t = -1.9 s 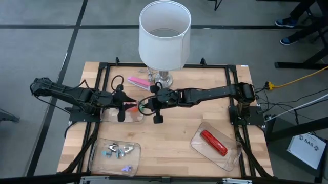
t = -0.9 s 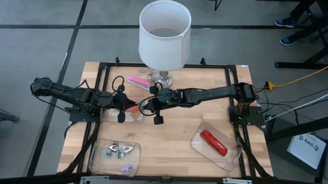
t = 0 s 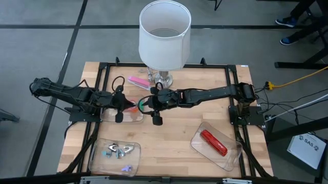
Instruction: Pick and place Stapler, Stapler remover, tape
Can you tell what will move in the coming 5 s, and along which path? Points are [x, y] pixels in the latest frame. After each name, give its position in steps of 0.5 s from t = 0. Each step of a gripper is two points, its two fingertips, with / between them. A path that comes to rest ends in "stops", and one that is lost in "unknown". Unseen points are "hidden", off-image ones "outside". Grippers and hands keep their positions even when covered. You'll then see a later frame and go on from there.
small metal staple remover: [137, 105] [130, 117] [123, 130] [115, 145] [113, 151] [116, 154] [119, 154] stops
robot's left gripper: [136, 105]/[136, 105] [129, 110]/[129, 110] [122, 128]/[122, 128] [112, 143]/[112, 143] [111, 150]/[110, 150] [116, 153]/[116, 153] [118, 152]/[117, 153] [119, 150]/[117, 154] [124, 138]/[122, 140] [132, 105]/[132, 107] [137, 86]/[138, 88]

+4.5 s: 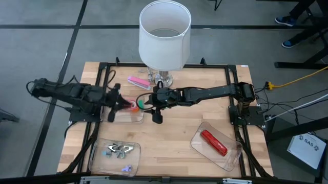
pink stapler: [139, 82] [139, 82] [139, 82] [139, 82] [139, 82] [139, 82] [139, 83] [139, 83] [138, 81] [130, 75] [121, 66]
robot's left gripper: [132, 105]/[132, 107] [137, 86]/[138, 88] [139, 82]/[139, 84] [131, 76]/[132, 80] [134, 77]/[135, 83] [136, 77]/[136, 85] [139, 78]/[138, 85] [138, 80]/[138, 84] [139, 79]/[139, 83] [127, 77]/[127, 81] [113, 64]/[116, 68]
robot's right gripper: [145, 112]/[145, 104] [144, 110]/[145, 102] [149, 111]/[150, 105] stops

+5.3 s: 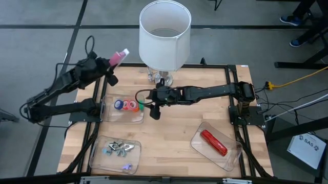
pink stapler: [117, 60] [127, 77] [131, 93] [134, 99] [135, 100] [136, 100] [137, 101] [145, 102] [165, 109] [188, 126] [201, 141]
robot's left gripper: [113, 59]/[117, 64] [126, 76]/[127, 82] [130, 93]/[129, 99] [132, 96]/[132, 101] [134, 98]/[134, 104] [136, 97]/[135, 103] [136, 97]/[135, 105] [132, 93]/[132, 101] [126, 83]/[127, 90] stops
robot's right gripper: [145, 106]/[146, 99] [138, 101]/[140, 93] [135, 101]/[136, 93] [134, 106]/[134, 97] [133, 107]/[133, 96] [133, 101]/[133, 96] [133, 103]/[134, 98] [139, 106]/[139, 101] [160, 108]/[161, 103] [186, 126]/[187, 122] [198, 142]/[199, 138]

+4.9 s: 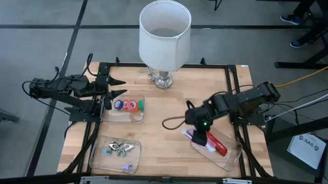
pink stapler: [199, 140] [211, 147] [215, 149] [213, 148] [209, 147] stops
robot's left gripper: [126, 83]/[127, 90] [127, 85]/[127, 92] [127, 85]/[128, 92] [126, 83]/[128, 90] [126, 82]/[127, 89] [126, 82]/[127, 90] [126, 85]/[127, 92] [121, 98]/[120, 105] [123, 103]/[121, 110] [124, 104]/[122, 111] [126, 105]/[124, 112]
robot's right gripper: [195, 140]/[196, 136] [206, 147]/[208, 143] [209, 148]/[211, 144] [210, 148]/[212, 144] [205, 147]/[211, 139] [201, 137]/[206, 128] [191, 134]/[193, 124] [186, 134]/[183, 122] [192, 135]/[186, 124] [201, 130]/[194, 120] [208, 127]/[202, 118]

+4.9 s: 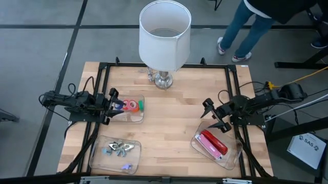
robot's right gripper: [206, 128]/[200, 118] [209, 122]/[202, 112] [210, 116]/[204, 107] [210, 116]/[203, 107] [208, 111]/[202, 102] [204, 103]/[201, 95] [202, 107]/[200, 99] [202, 111]/[201, 102] [207, 112]/[205, 103] stops

